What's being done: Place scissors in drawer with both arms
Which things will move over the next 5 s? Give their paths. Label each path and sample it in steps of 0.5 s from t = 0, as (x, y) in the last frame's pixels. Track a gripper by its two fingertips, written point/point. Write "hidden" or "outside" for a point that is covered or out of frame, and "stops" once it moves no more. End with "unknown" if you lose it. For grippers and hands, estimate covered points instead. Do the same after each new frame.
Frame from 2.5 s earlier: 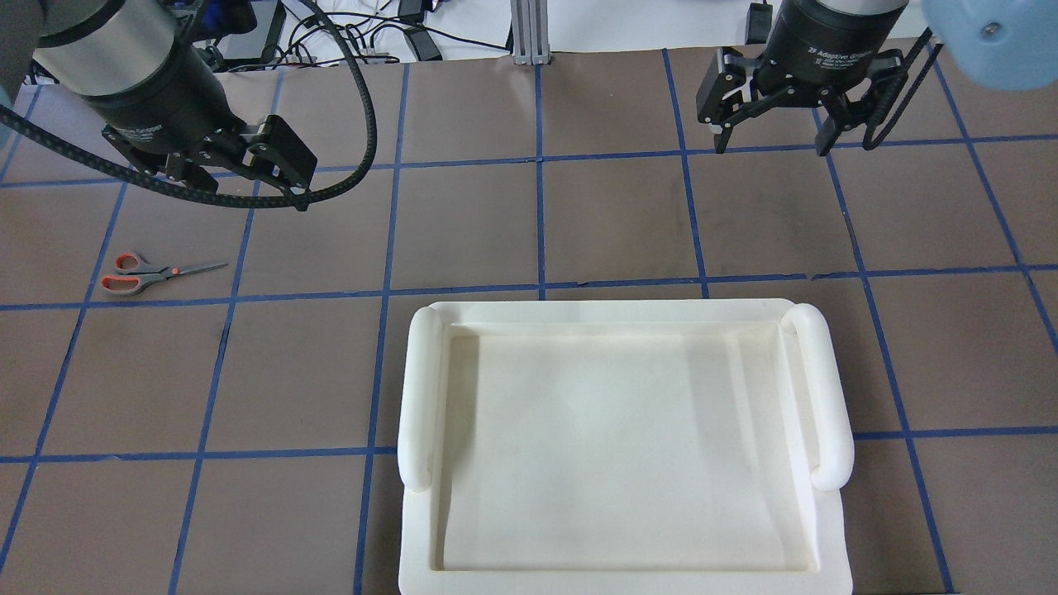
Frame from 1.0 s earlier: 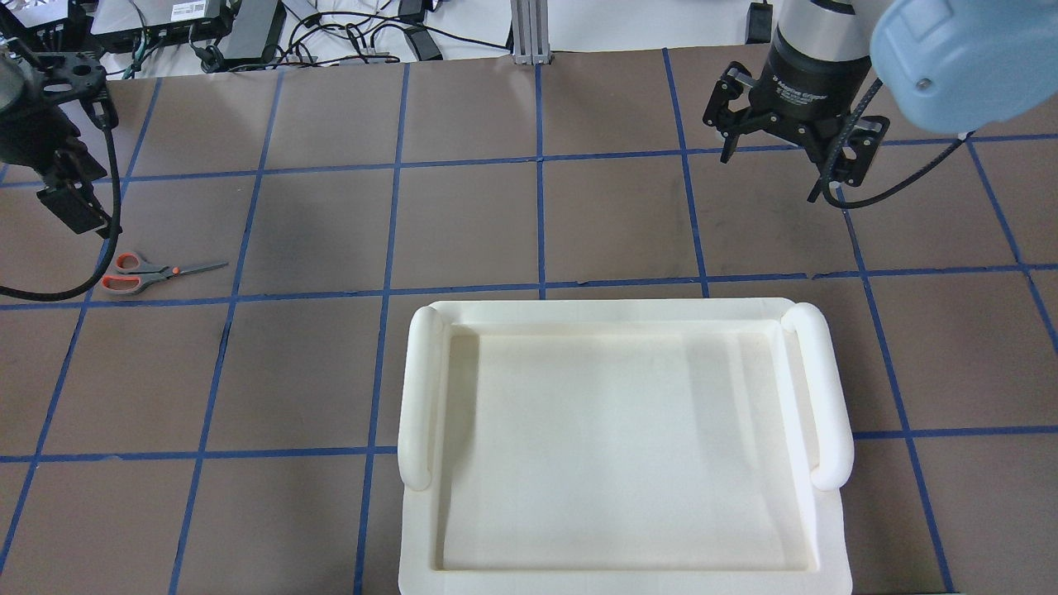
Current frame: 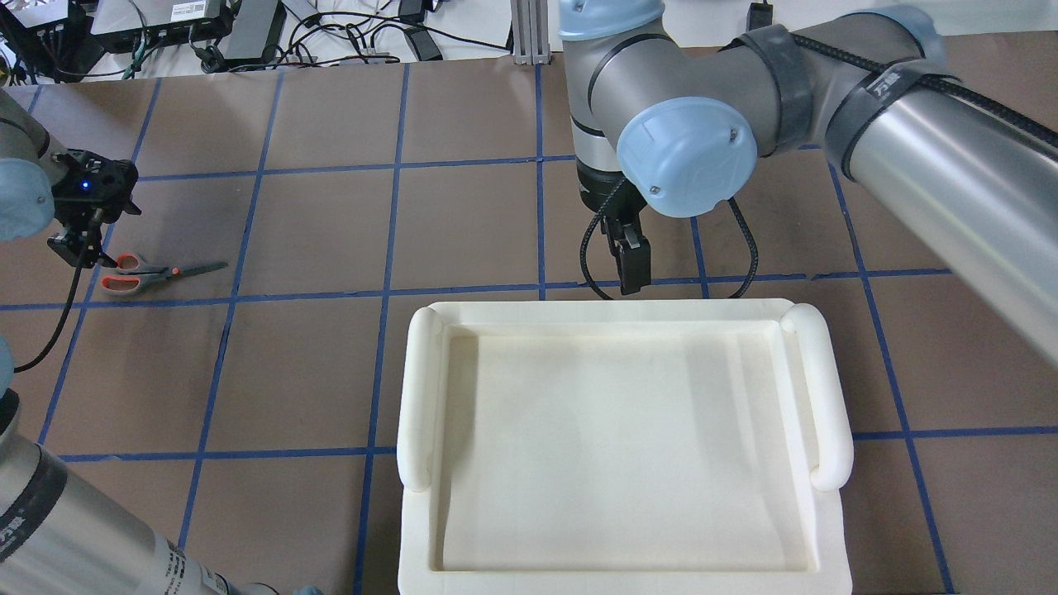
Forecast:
orange-handled scissors: (154, 273) (154, 273) (154, 273) (154, 273) (154, 273) (154, 273) (154, 273) (154, 273) (145, 270) (135, 252) (163, 241)
robot's left gripper: (138, 219)/(117, 267) (141, 235)/(122, 283) (153, 249)/(132, 297) (159, 249)/(139, 297) (161, 254)/(141, 302) (165, 258)/(146, 305) (171, 261)/(154, 303) (169, 269)/(159, 295) (163, 266)/(156, 285) (150, 247)/(143, 265) (150, 226)/(144, 241)
robot's right gripper: (614, 234)/(633, 289) (587, 255)/(598, 309) (586, 266)/(595, 318) (589, 277)/(598, 328) (591, 285)/(601, 335) (584, 291)/(594, 340) (581, 295)/(590, 342) (582, 298)/(590, 344) (577, 283)/(591, 330) (570, 258)/(589, 306) (570, 245)/(589, 294)

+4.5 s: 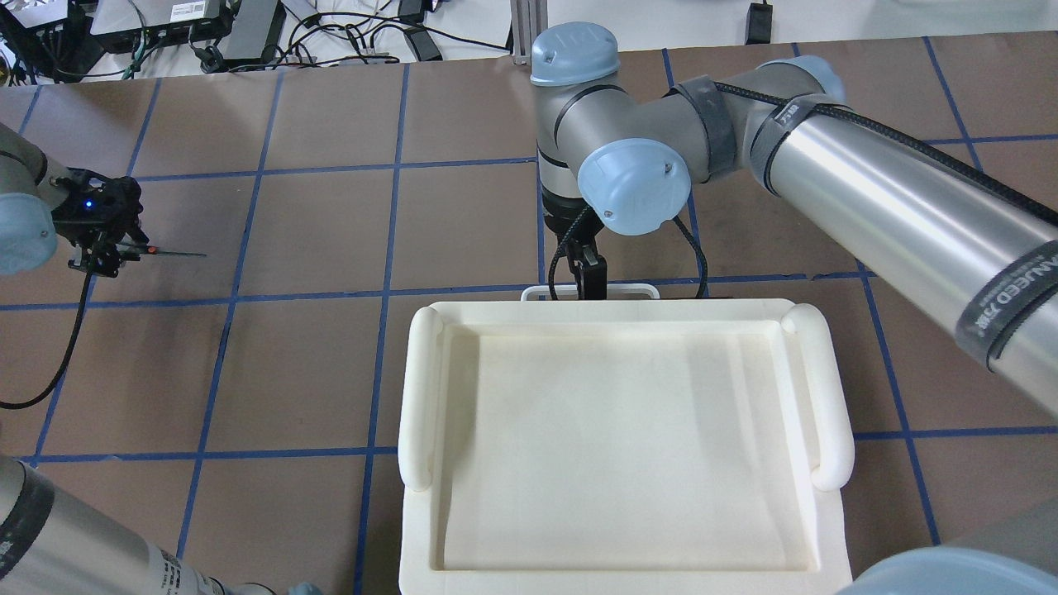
orange-handled scissors: (134, 251) (165, 241) (197, 228) (197, 228) (197, 228) (197, 228) (197, 228) (197, 228) (189, 218) (179, 207) (199, 195)
wooden drawer with white handle: (593, 367) (593, 355) (590, 338) (587, 326) (587, 323) (587, 322) (587, 314) (587, 304) (587, 297) (587, 291) (588, 286)
robot's left gripper: (150, 245)/(143, 264) (150, 226)/(144, 239) (155, 220)/(154, 222) (164, 201)/(154, 218) (189, 183)/(158, 227) (209, 204)/(179, 246) (216, 212)/(187, 251) (216, 221)/(195, 249) (209, 225)/(198, 239) (198, 207)/(186, 222) (199, 184)/(187, 202)
robot's right gripper: (570, 257)/(589, 305) (570, 244)/(589, 294) (566, 223)/(584, 273) (563, 211)/(580, 261) (564, 209)/(582, 258) (564, 209)/(582, 258) (564, 204)/(582, 253) (562, 189)/(580, 238) (566, 184)/(584, 232) (562, 174)/(580, 222) (561, 169)/(580, 217)

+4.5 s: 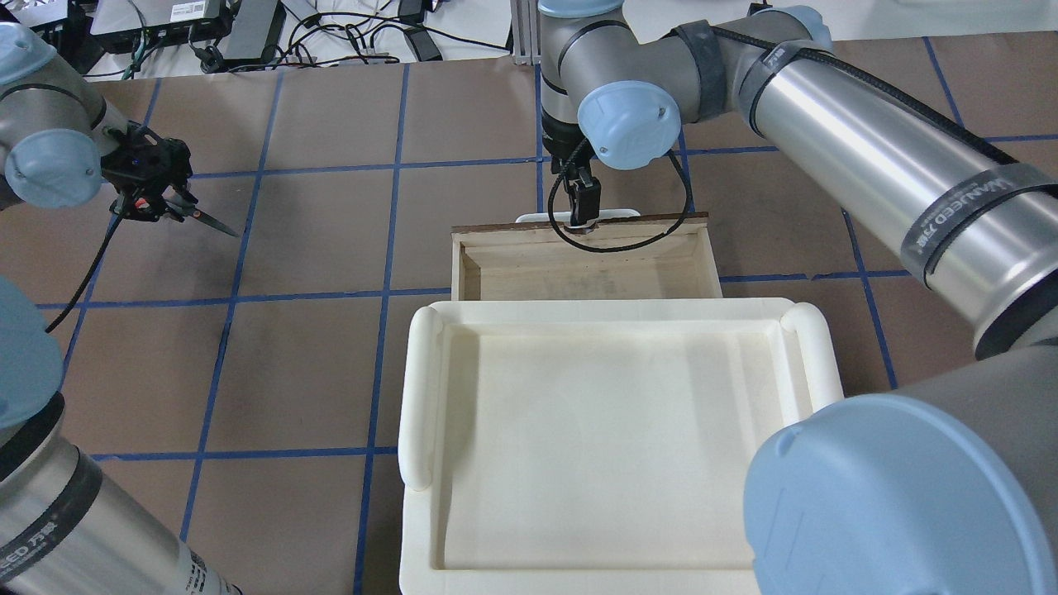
orange-handled scissors: (179, 207) (201, 195) (223, 183) (246, 185) (281, 197) (366, 220) (438, 230) (502, 243) (532, 257) (542, 269) (550, 280)
robot's left gripper: (197, 205)/(186, 221) (200, 183)/(188, 201) (226, 167)/(215, 187) (258, 177)/(250, 199) (286, 188)/(281, 210) (380, 212)/(378, 235) (450, 222)/(449, 245) (514, 231)/(515, 253) (546, 254)/(546, 276) (555, 265)/(555, 286) (558, 273)/(559, 294)
robot's right gripper: (562, 173)/(580, 221) (561, 169)/(580, 216) (570, 163)/(590, 210) (572, 158)/(593, 206) (581, 143)/(610, 192) (626, 111)/(683, 150) (684, 91)/(762, 111) (708, 111)/(792, 112) (725, 108)/(811, 108) (732, 116)/(820, 116) (730, 115)/(819, 115)

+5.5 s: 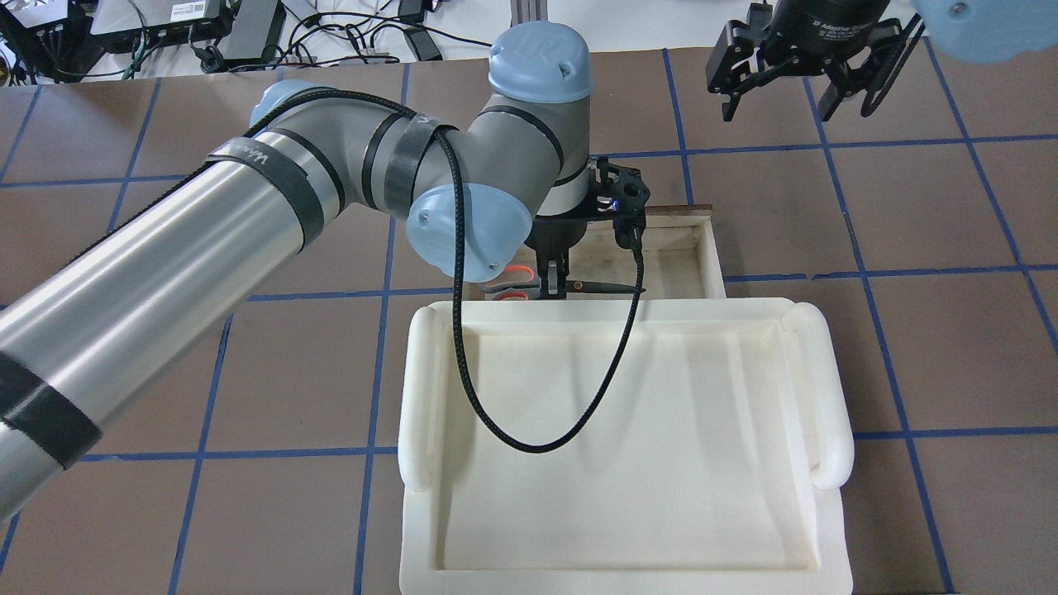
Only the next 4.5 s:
robot's left gripper: (557, 281)/(557, 302) (555, 290)/(556, 310) (564, 284)/(565, 314) (565, 242)/(569, 305) (484, 198)/(494, 266) (345, 164)/(394, 220) (250, 175)/(329, 194) (245, 194)/(331, 195) (244, 208)/(331, 204) (242, 209)/(330, 206)

